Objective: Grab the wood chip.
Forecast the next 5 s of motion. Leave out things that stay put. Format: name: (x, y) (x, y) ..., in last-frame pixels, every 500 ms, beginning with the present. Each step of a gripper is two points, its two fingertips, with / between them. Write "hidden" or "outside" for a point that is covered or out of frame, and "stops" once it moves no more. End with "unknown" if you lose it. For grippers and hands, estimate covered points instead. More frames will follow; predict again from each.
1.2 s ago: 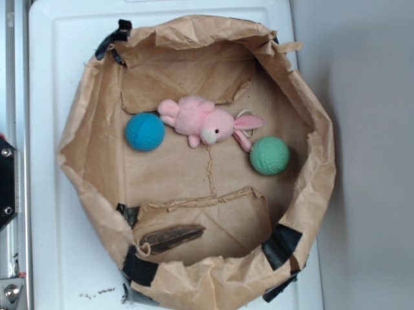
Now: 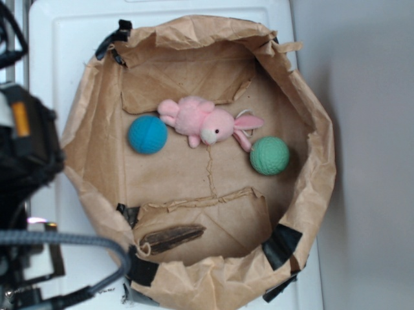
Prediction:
green ball: (270, 156) (270, 156) (270, 156) (270, 156) (270, 156) (270, 156) (270, 156) (270, 156) (266, 160) (260, 167) (258, 169)
blue ball: (148, 134) (150, 138) (153, 141) (155, 144) hidden hidden (155, 145) (155, 145) hidden (155, 146) (155, 145)
black robot gripper: outside outside outside (97, 265)/(89, 207) (152, 249)/(141, 191) (205, 229)/(192, 171) (220, 226)/(208, 170) (206, 245)/(196, 192) (197, 257)/(184, 210) (183, 261)/(170, 216) (185, 229)/(171, 183)

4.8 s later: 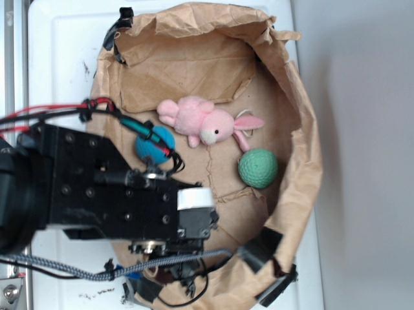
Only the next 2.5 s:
black robot gripper: (178, 258)/(165, 213) (197, 186)/(181, 138) (197, 206)/(182, 156) (192, 250)/(179, 198) (178, 258)/(165, 216) (173, 256)/(162, 219)

